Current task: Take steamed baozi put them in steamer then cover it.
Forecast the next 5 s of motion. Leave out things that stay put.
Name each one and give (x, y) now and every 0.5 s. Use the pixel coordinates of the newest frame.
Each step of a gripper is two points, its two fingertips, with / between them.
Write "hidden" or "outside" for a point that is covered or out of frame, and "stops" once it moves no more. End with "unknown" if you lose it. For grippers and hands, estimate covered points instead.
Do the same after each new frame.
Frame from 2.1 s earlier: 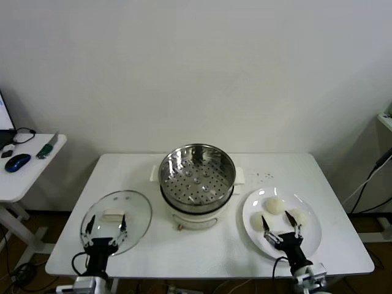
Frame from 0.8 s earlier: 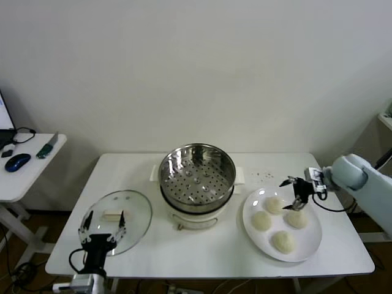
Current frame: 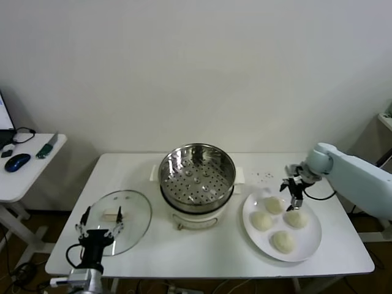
white baozi: (275, 205) (275, 205) (274, 205) (271, 184) (245, 163) (216, 148) (200, 159) (200, 166) stops
robot's left gripper: (88, 206)/(118, 206) (85, 207)/(116, 207) (85, 208)/(115, 207) (84, 210)/(115, 209) (87, 210)/(117, 210) (85, 212)/(116, 212) (82, 214)/(113, 214) (81, 215)/(112, 215) (82, 216)/(113, 215) (87, 209)/(117, 210) (92, 207)/(122, 208)
robot's right gripper: (282, 192)/(288, 212) (274, 197)/(281, 216) (276, 197)/(282, 213) (270, 180)/(278, 195) (245, 143)/(261, 155) (204, 145)/(223, 150) (192, 158)/(211, 158) (191, 165)/(212, 165) (191, 158)/(213, 158) (217, 141)/(235, 156) (268, 170)/(275, 192)

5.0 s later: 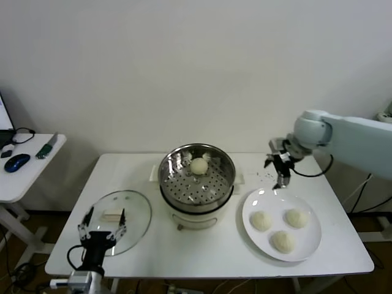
white baozi: (262, 221) (262, 221) (262, 221) (260, 221) (249, 196) (238, 171) (227, 146) (203, 163) (183, 177) (183, 182) (183, 183)
robot's left gripper: (92, 207)/(122, 208) (90, 212)/(120, 213) (89, 216)/(119, 217) (91, 217)/(120, 218) (94, 218)/(123, 219) (104, 216)/(132, 218) (108, 217)/(137, 220) (103, 215)/(132, 217) (100, 214)/(129, 216) stops
robot's right gripper: (268, 170)/(275, 192) (274, 203)/(280, 225) (265, 210)/(270, 232) (264, 213)/(267, 231) (265, 208)/(268, 226) (268, 168)/(272, 186) (231, 140)/(233, 157) (195, 153)/(197, 170) (187, 170)/(190, 186) (187, 171)/(190, 190) (204, 158)/(208, 177)

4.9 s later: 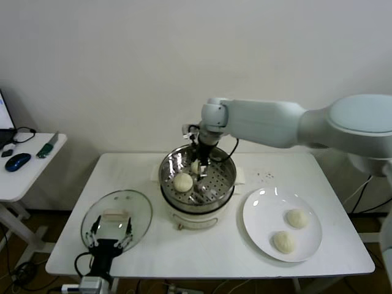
white baozi: (284, 241) (284, 241) (284, 241) (283, 241) (283, 241) (281, 232) (270, 198) (240, 171) (217, 174) (207, 188) (203, 195)
robot's left gripper: (100, 215)/(128, 216) (96, 220)/(125, 221) (89, 222)/(120, 223) (85, 226)/(115, 225) (80, 227)/(111, 226) (81, 225)/(112, 224) (86, 223)/(115, 222) (90, 224)/(119, 224) stops
robot's right gripper: (197, 161)/(201, 181) (246, 163)/(253, 184) (285, 206)/(296, 230) (286, 225)/(297, 249) (281, 231)/(292, 253) (279, 229)/(289, 247) (269, 192)/(282, 207) (234, 158)/(252, 168) (202, 174)/(222, 177) (196, 193)/(217, 193) (194, 186)/(218, 188)

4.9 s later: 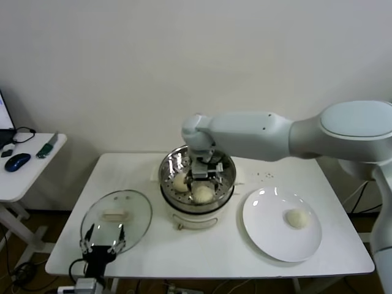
white baozi: (297, 218) (297, 218) (297, 218) (297, 218) (297, 218) (294, 217) (288, 197) (264, 184) (236, 174) (215, 170) (217, 177)
robot's left gripper: (93, 223)/(121, 224) (93, 221)/(122, 222) (97, 217)/(125, 219) (93, 219)/(122, 221) (92, 220)/(121, 221) (91, 220)/(120, 221) (93, 221)/(122, 222) (99, 215)/(128, 217) (102, 207)/(131, 209) stops
robot's right gripper: (194, 190)/(217, 191) (210, 159)/(231, 171) (264, 163)/(274, 184) (293, 198)/(301, 220) (298, 207)/(305, 228) (296, 210)/(302, 228) (291, 197)/(296, 213) (266, 152)/(269, 168) (225, 144)/(228, 160) (217, 162)/(221, 178) (219, 167)/(224, 185)

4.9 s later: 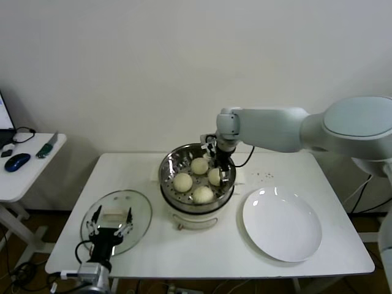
glass lid with white handle: (116, 222) (116, 222) (116, 222) (116, 222) (116, 222) (116, 222) (116, 222) (116, 222) (116, 222) (115, 222) (107, 215)
robot's left gripper: (100, 205)/(129, 207) (99, 205)/(128, 207) (95, 203)/(125, 205) (92, 199)/(122, 201) (89, 192)/(118, 199) (103, 197)/(117, 213) (114, 204)/(119, 221) (115, 198)/(117, 214) (115, 192)/(117, 206) (117, 197)/(118, 202) (112, 192)/(113, 194)
robot's right gripper: (219, 168)/(223, 185) (217, 162)/(223, 181) (219, 144)/(224, 165) (232, 138)/(226, 159) (253, 144)/(237, 160) (292, 176)/(272, 184) (306, 199)/(283, 204) (308, 207)/(286, 212) (305, 210)/(282, 216) (301, 211)/(279, 217) (302, 209)/(279, 215)

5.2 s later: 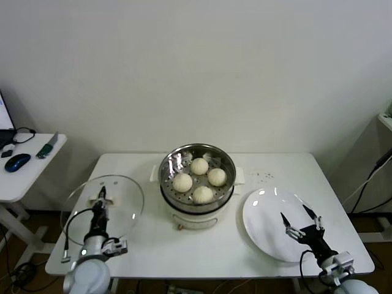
glass lid with white handle: (102, 211) (127, 197) (152, 184) (179, 174) (198, 175) stops
robot's left gripper: (105, 187)/(106, 188) (95, 160)/(96, 162) (130, 143)/(131, 145) (176, 148)/(176, 150) (197, 148)/(197, 150) (199, 148)/(199, 149) (199, 150)/(199, 152) (198, 150)/(198, 152) (195, 145)/(196, 159) (176, 145)/(183, 164) (129, 158)/(149, 173)
robot's right gripper: (303, 206)/(281, 213) (303, 199)/(281, 207) (301, 192)/(279, 201) (305, 192)/(283, 200) (306, 193)/(283, 201) (304, 193)/(282, 202) (304, 194)/(282, 202) (304, 192)/(282, 201) (304, 193)/(282, 202) (305, 195)/(283, 203) (301, 194)/(279, 201)

